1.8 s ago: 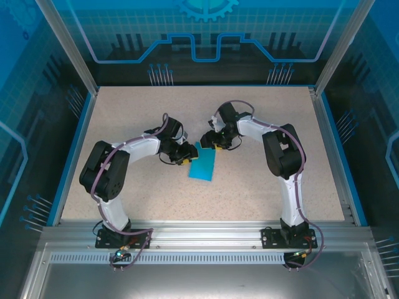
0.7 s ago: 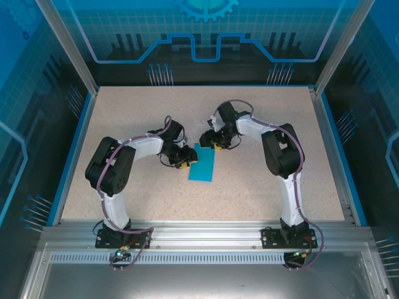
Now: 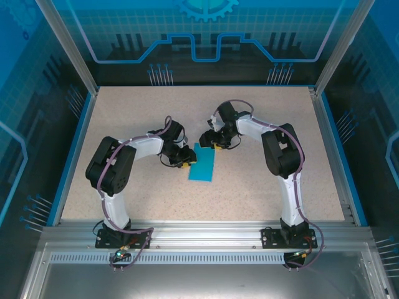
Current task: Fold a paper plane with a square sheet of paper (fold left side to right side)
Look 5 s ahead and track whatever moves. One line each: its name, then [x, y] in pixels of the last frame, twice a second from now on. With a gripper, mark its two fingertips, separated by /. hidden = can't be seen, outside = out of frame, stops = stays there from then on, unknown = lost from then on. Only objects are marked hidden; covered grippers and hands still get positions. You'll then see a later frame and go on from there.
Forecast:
robot's left gripper: [190, 165]/[195, 162] [190, 163]/[194, 162] [190, 164]/[191, 164] [191, 164]/[192, 163] [193, 165]/[193, 165] [192, 164]/[192, 164] [192, 165]/[192, 164] [187, 160]/[193, 156] [202, 149]/[208, 146] [207, 158]/[212, 157] [208, 159]/[212, 158]
robot's right gripper: [201, 147]/[212, 148] [201, 147]/[211, 148] [200, 147]/[212, 148] [209, 149]/[223, 146] [205, 186]/[216, 171] [194, 184]/[201, 167] [195, 175]/[197, 169] [201, 177]/[201, 177] [202, 177]/[202, 177] [203, 177]/[203, 177] [208, 175]/[208, 175]

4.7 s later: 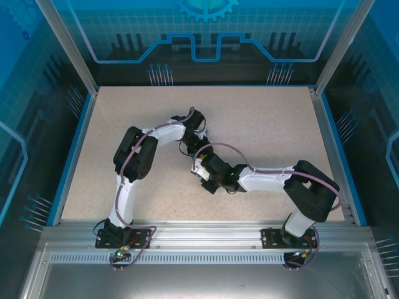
robot's left gripper: [207, 159]/[211, 158] [208, 159]/[212, 158] [208, 160]/[211, 159] [208, 160]/[211, 159] [208, 160]/[212, 159] [209, 160]/[212, 159] [209, 160]/[212, 159] [209, 160]/[212, 159] [207, 159]/[212, 158] [196, 145]/[201, 143] [203, 166]/[205, 165]
robot's right gripper: [204, 178]/[204, 178] [209, 171]/[209, 171] stops

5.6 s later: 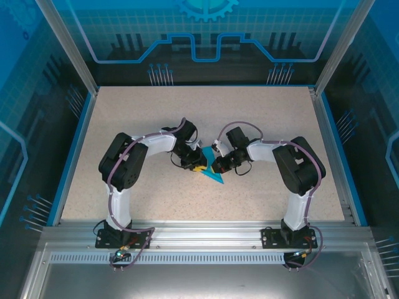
robot's left gripper: [203, 170]/[206, 169] [202, 172]/[205, 171] [202, 172]/[205, 171] [202, 172]/[205, 171] [202, 172]/[205, 171] [202, 171]/[205, 170] [203, 167]/[206, 166] [212, 177]/[214, 176] [213, 178]/[214, 178] [209, 176]/[211, 176] [189, 166]/[190, 165]
robot's right gripper: [212, 171]/[212, 171] [212, 171]/[213, 170] [217, 166]/[221, 165] [212, 180]/[216, 180] [213, 181]/[217, 181] [216, 181]/[220, 181] stops

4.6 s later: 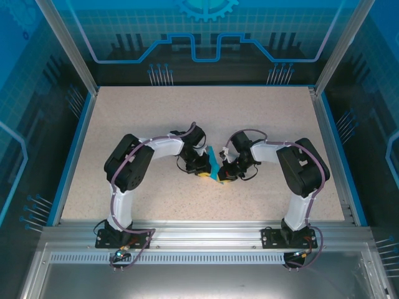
robot's left gripper: [207, 175]/[208, 175] [187, 164]/[188, 163] [210, 173]/[212, 173] [210, 173]/[212, 173] [210, 173]/[212, 173] [210, 173]/[212, 173] [210, 173]/[212, 173] [210, 173]/[211, 173] [210, 173]/[211, 173] [209, 173]/[211, 173] [215, 170]/[217, 170]
robot's right gripper: [219, 182]/[219, 182] [219, 181]/[219, 181] [219, 181]/[219, 181] [221, 181]/[221, 181] [220, 180]/[220, 180] [215, 180]/[215, 180] [217, 180]/[217, 180] [230, 184]/[230, 184] [219, 177]/[219, 177] [221, 180]/[221, 180] [221, 180]/[221, 180]

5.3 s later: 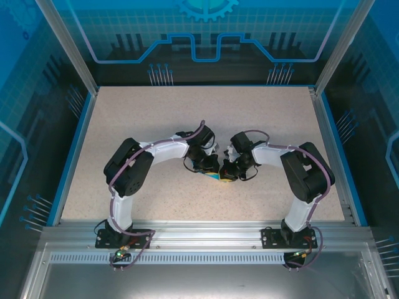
robot's left gripper: [216, 174]/[217, 174] [214, 177]/[216, 177] [210, 176]/[211, 176] [187, 167]/[189, 167] [178, 165]/[189, 161] [185, 173]/[196, 167] [189, 173]/[200, 167] [194, 171]/[204, 166] [200, 167]/[203, 166] [202, 162]/[203, 162] [200, 163]/[201, 163]
robot's right gripper: [221, 180]/[221, 180] [221, 180]/[221, 180] [221, 180]/[221, 180] [221, 180]/[221, 180] [219, 161]/[230, 161] [214, 164]/[221, 162] [215, 163]/[216, 163] [218, 162]/[218, 161] [219, 161]/[226, 159] [221, 176]/[231, 172] [224, 172]/[236, 167]

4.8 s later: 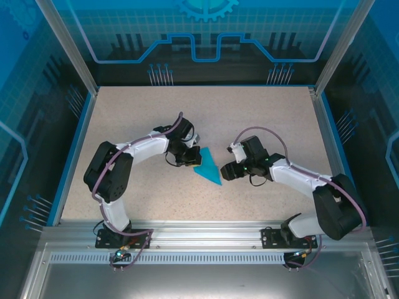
blue paper sheet: [206, 165] [211, 161] [215, 156] [219, 157] [221, 162] [221, 160] [220, 160] [218, 160] [215, 160] stops
robot's left gripper: [199, 165]/[200, 165] [208, 160]/[208, 160] [215, 155]/[216, 155] [217, 156]/[218, 156] [216, 160]/[217, 160] [217, 159]/[218, 159] [218, 157]/[218, 157] [215, 157]/[219, 156] [203, 151]/[212, 149] [206, 164]/[215, 161] [208, 164]/[217, 161]
robot's right gripper: [223, 172]/[234, 167] [229, 172]/[241, 167] [235, 167]/[248, 163] [237, 170]/[249, 167] [226, 175]/[236, 171] [223, 175]/[231, 171] [224, 174]/[230, 172] [225, 174]/[228, 172] [223, 173]/[225, 173] [221, 174]/[223, 173] [220, 173]/[222, 173]

